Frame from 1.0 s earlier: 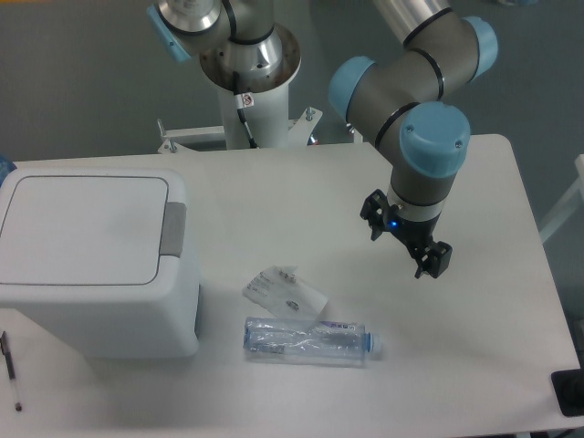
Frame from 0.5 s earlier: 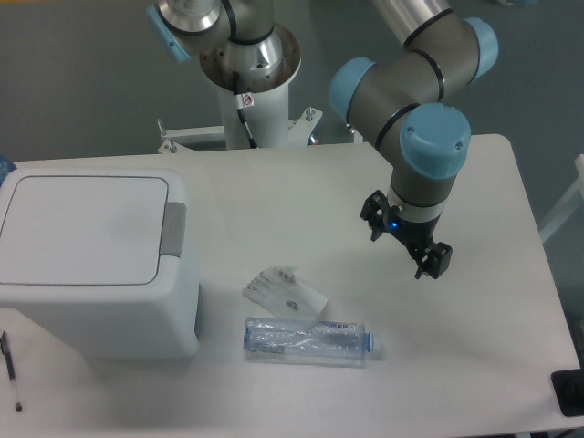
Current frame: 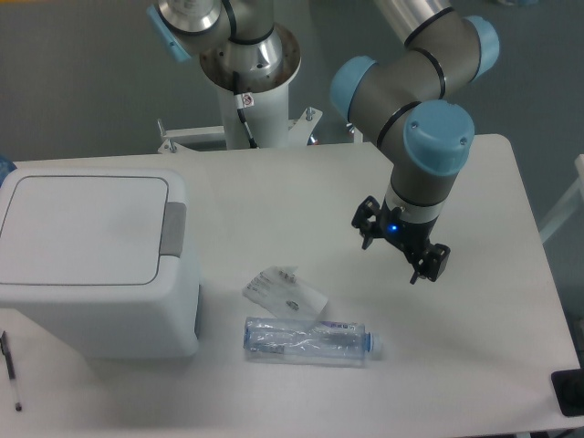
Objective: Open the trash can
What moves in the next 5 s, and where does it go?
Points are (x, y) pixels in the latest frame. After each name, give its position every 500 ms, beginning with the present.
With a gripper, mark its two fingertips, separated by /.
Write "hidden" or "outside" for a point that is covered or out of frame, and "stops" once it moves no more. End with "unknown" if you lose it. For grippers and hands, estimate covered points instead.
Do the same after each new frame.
gripper: (416, 276)/(372, 245) (376, 292)/(325, 268) (354, 302)/(297, 287) (333, 288)/(275, 273) (287, 268)/(222, 249) (263, 252)/(198, 230) (248, 234)/(182, 210) (243, 234)/(177, 211) (244, 239)/(179, 216) (246, 248)/(183, 227) (247, 249)/(184, 229)

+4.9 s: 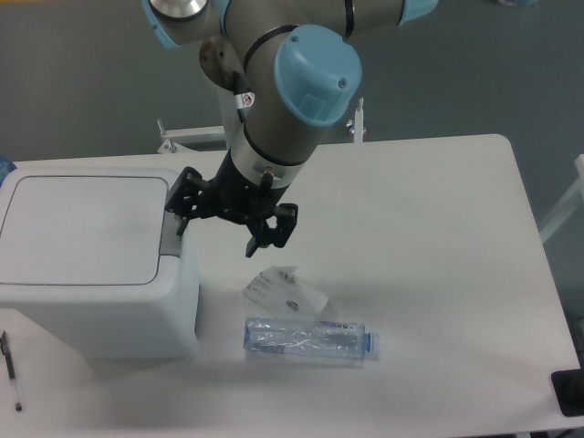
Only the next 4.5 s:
white trash can lid: (85, 229) (85, 229) (49, 211) (16, 197) (10, 203) (5, 207) stops
gripper: (247, 249)/(184, 229) (246, 249)/(183, 229) (246, 251)/(184, 232) (246, 251)/(183, 232) (250, 257)/(186, 237) (294, 271)/(233, 252) (358, 290)/(299, 271) (433, 288)/(375, 266) (475, 281)/(424, 248) (473, 276)/(425, 242)

